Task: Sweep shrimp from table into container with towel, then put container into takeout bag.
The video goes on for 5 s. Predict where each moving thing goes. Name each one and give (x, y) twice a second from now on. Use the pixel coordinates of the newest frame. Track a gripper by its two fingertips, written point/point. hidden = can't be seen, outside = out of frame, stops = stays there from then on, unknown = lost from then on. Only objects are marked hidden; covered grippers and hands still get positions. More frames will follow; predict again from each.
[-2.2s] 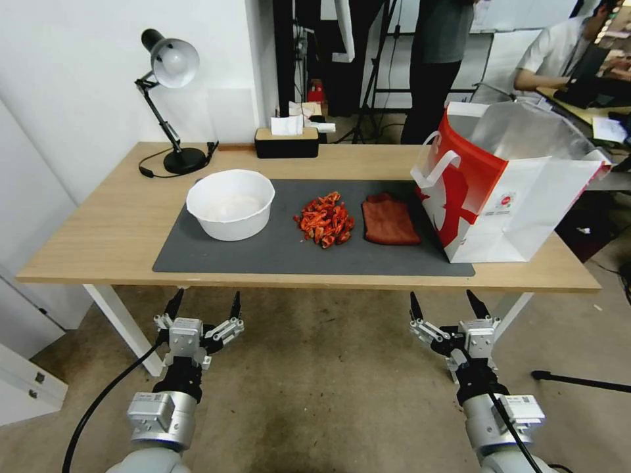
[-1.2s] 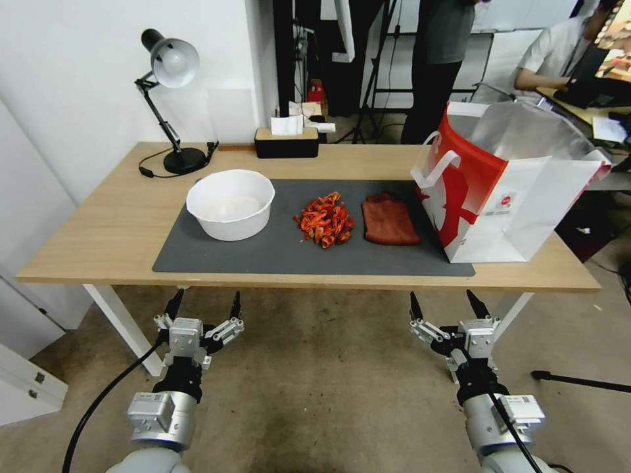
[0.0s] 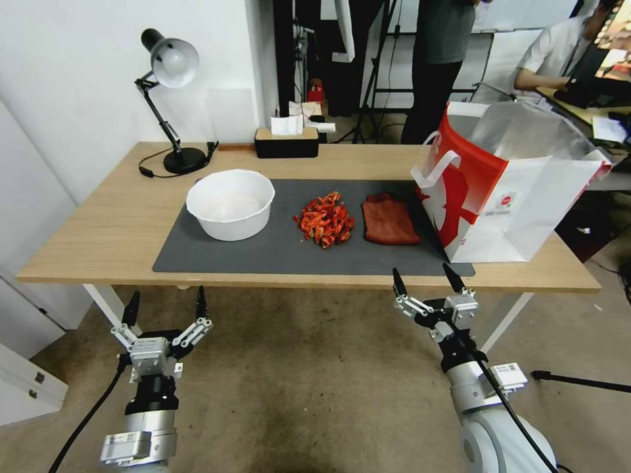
white plastic container: (231, 205) (231, 205) (231, 205) (231, 205) (231, 205) (231, 205) (231, 205) (231, 203) (232, 196) (252, 215) (275, 240)
robot's left gripper: (143, 294)/(203, 291) (161, 254)/(216, 262) (192, 199)/(225, 236) (209, 202)/(223, 245) (224, 204)/(223, 246) (223, 198)/(210, 237) (221, 202)/(206, 238) (225, 215)/(215, 238) (225, 226)/(222, 230) (230, 237)/(230, 237) (242, 268)/(242, 268)
robot's right gripper: (446, 266)/(397, 270) (450, 269)/(401, 273) (452, 272)/(402, 276) (461, 276)/(409, 279) (468, 278)/(415, 280) (473, 281)/(420, 282) (472, 283)/(420, 284) (470, 286)/(419, 286) (469, 285)/(418, 285) (466, 284)/(415, 284) (462, 285)/(412, 286)

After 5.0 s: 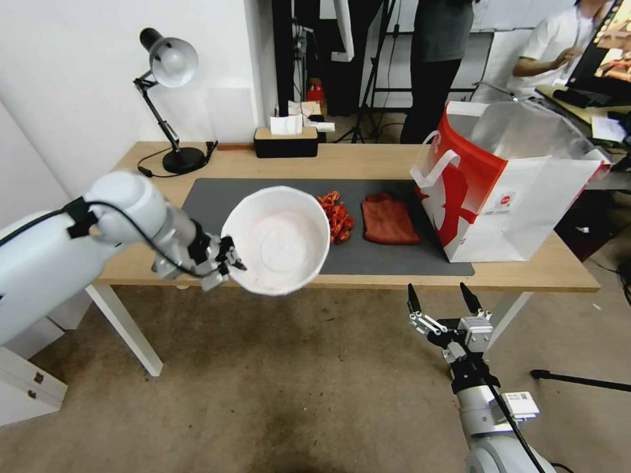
white plastic container: (275, 240) (256, 316) (254, 342) (252, 338) (258, 322) (262, 320) (262, 321) (267, 320) stops
reddish-brown towel: (389, 220) (389, 220) (389, 220) (389, 220) (389, 220) (389, 220) (389, 220) (389, 219) (387, 216) (381, 205) (375, 195)
robot's left gripper: (242, 268)/(242, 268) (220, 339)/(220, 339) (218, 378)/(218, 378) (216, 358)/(216, 359) (224, 330)/(223, 330) (227, 333)/(227, 333) (229, 336)/(228, 336) (232, 333)/(231, 333) (236, 332)/(236, 332) stops
robot's right gripper: (462, 285)/(412, 286) (455, 286)/(405, 288) (452, 288)/(402, 290) (460, 289)/(409, 290) (456, 276)/(407, 277) (428, 239)/(388, 237) (413, 223)/(374, 216) (413, 221)/(376, 216) (406, 225)/(373, 220) (397, 223)/(378, 221) (381, 203)/(379, 203)

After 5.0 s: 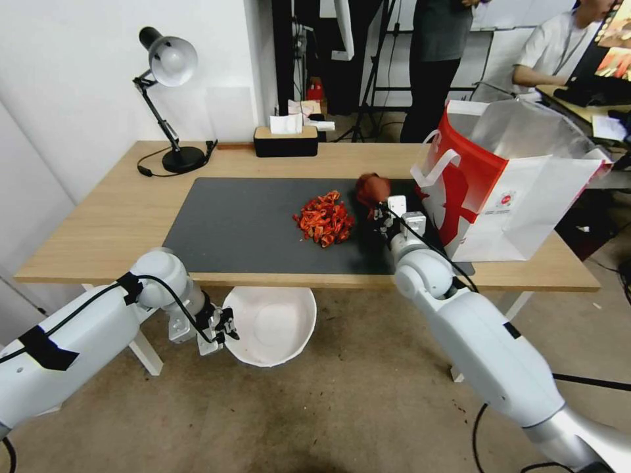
white plastic container: (269, 322) (275, 321) (289, 323) (298, 326) (298, 325) (299, 324) (297, 325) (297, 325) (294, 324) (306, 323) (306, 320)
pile of red shrimp: (324, 220) (324, 220) (324, 220) (324, 220) (324, 220) (324, 220) (324, 221) (320, 227) (317, 235) (315, 238) (313, 242)
reddish-brown towel: (375, 195) (357, 175) (342, 174) (339, 180) (335, 183) (333, 186) (330, 193) (323, 200) (317, 207) (315, 209) (313, 215)
robot's left gripper: (236, 337)/(236, 337) (242, 333)/(242, 333) (257, 334)/(256, 334) (263, 335)/(262, 335) (263, 335)/(263, 335) (265, 336)/(265, 336) (263, 336)/(263, 336) (263, 337)/(263, 337) (259, 335)/(259, 335) (274, 337)/(274, 337) (274, 333)/(273, 333)
robot's right gripper: (381, 203)/(379, 203) (365, 171)/(362, 172) (355, 175)/(353, 177) (349, 180)/(348, 182) (345, 184)/(343, 186) (346, 190)/(344, 191) (342, 200)/(341, 202) (335, 208)/(334, 210) (330, 218)/(329, 220) (328, 220)/(327, 223) (327, 228)/(326, 230)

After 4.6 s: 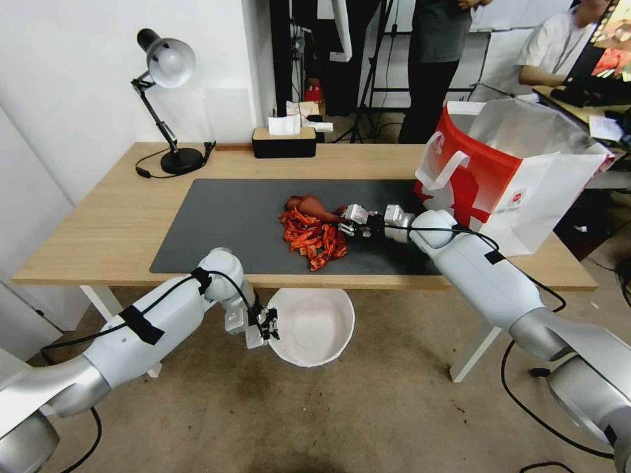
white plastic container: (310, 323) (306, 319) (303, 315) (306, 317) (306, 313) (305, 311) (304, 311) (299, 307) stops
pile of red shrimp: (314, 238) (313, 243) (313, 248) (314, 248) (314, 249) (313, 250) (311, 252) (310, 254) (308, 261) (305, 267) (300, 280)
reddish-brown towel: (314, 210) (313, 216) (317, 220) (320, 222) (322, 223) (322, 226) (322, 229) (322, 234) (323, 241) (321, 245) (319, 249)
robot's left gripper: (277, 336)/(277, 336) (272, 332)/(272, 332) (268, 329)/(268, 330) (271, 326)/(271, 326) (268, 316)/(268, 316) stops
robot's right gripper: (328, 221)/(327, 223) (328, 229)/(327, 231) (331, 234)/(331, 236) (336, 234)/(335, 236) (337, 235)/(336, 238) (336, 238)/(335, 240) (336, 242)/(335, 245) (336, 247)/(334, 249) (336, 254)/(335, 257) (335, 260)/(334, 262) (333, 262)/(332, 265)

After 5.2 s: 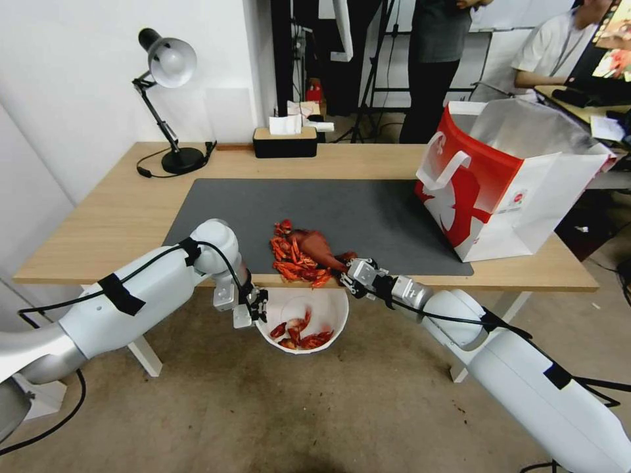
white plastic container: (301, 307) (301, 307) (301, 307) (298, 307) (295, 306) (295, 306) (290, 306) (289, 306) stops
pile of red shrimp: (299, 285) (297, 296) (296, 301) (294, 301) (292, 302) (292, 307) (288, 309) stops
reddish-brown towel: (318, 250) (317, 255) (318, 259) (316, 262) (314, 266) (310, 270) (309, 274) (306, 278) (302, 282) (301, 288) (305, 288)
robot's left gripper: (264, 318)/(264, 318) (265, 317)/(265, 317) (264, 316)/(264, 316) (261, 316)/(261, 316) (258, 316)/(257, 316) (260, 316)/(260, 316) (256, 316)/(255, 316) stops
robot's right gripper: (332, 265)/(331, 267) (331, 270)/(329, 272) (332, 273)/(331, 275) (329, 276)/(327, 279) (327, 280)/(325, 283) (323, 284)/(321, 287) (323, 289)/(322, 292) (320, 293)/(318, 296) (315, 298)/(313, 301) (314, 304)/(313, 307) (320, 301)/(318, 304)

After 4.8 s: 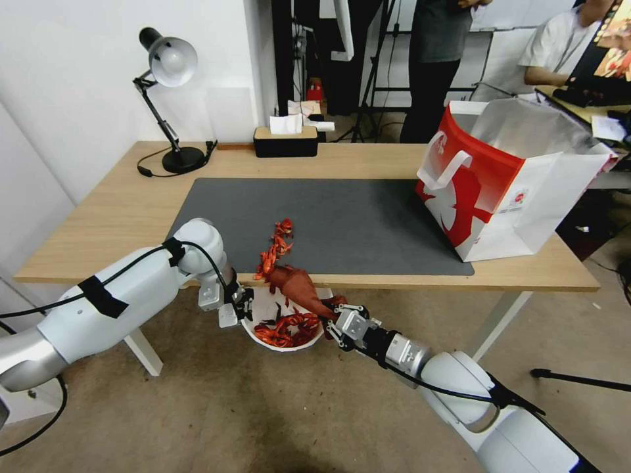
white plastic container: (284, 305) (286, 307) (286, 308) (285, 309) (283, 310) (274, 310) (266, 309) (263, 308) (261, 308) stops
pile of red shrimp: (283, 311) (284, 311) (283, 311) (283, 311) (281, 311) (275, 311) (270, 309) (267, 310) (264, 313) (262, 317) (261, 321)
reddish-brown towel: (302, 292) (310, 282) (313, 252) (317, 222) (316, 199) (302, 204) (286, 210) (268, 227) (260, 239) (253, 252) (248, 268)
robot's left gripper: (250, 317)/(250, 317) (251, 319)/(251, 319) (254, 321)/(254, 321) (258, 321)/(258, 321) (248, 319)/(247, 320) (239, 322)/(239, 322) (229, 322)/(229, 322) (227, 321)/(227, 321) (226, 322)/(226, 322) (221, 320)/(221, 320) (220, 320)/(220, 320)
robot's right gripper: (317, 305)/(315, 307) (325, 293)/(323, 296) (328, 270)/(326, 273) (328, 236)/(326, 238) (329, 202)/(327, 204) (322, 204)/(321, 205) (295, 221)/(294, 223) (286, 239)/(285, 241) (277, 252)/(276, 254) (273, 262)/(273, 264) (269, 280)/(268, 283)

